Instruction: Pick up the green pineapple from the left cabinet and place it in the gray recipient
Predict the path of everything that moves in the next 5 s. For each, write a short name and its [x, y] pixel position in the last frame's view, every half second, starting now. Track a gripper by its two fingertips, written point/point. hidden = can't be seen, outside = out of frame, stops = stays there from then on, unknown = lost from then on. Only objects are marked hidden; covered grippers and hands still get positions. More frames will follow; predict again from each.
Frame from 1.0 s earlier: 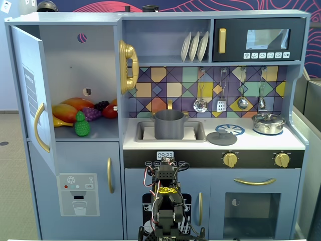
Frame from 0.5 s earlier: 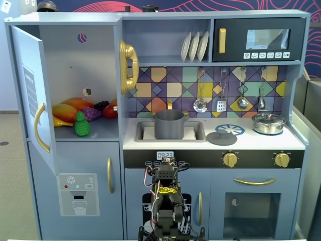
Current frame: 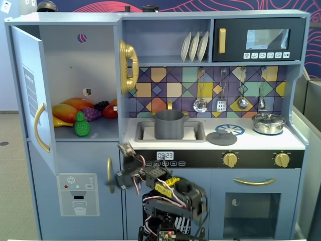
green toy pineapple: [82, 125] [82, 125] [82, 125] [81, 125] [80, 126] [115, 112] [151, 97] [168, 99] [172, 111] [174, 119] [174, 119]
black robot gripper: [105, 184]/[107, 182] [79, 142]/[81, 141] [76, 135]/[88, 132] [74, 133]/[88, 129] [73, 131]/[86, 127] [108, 116]/[122, 114] [144, 102]/[157, 101] [159, 101]/[176, 101] [161, 108]/[183, 111] [162, 124]/[184, 127] [163, 152]/[175, 153]

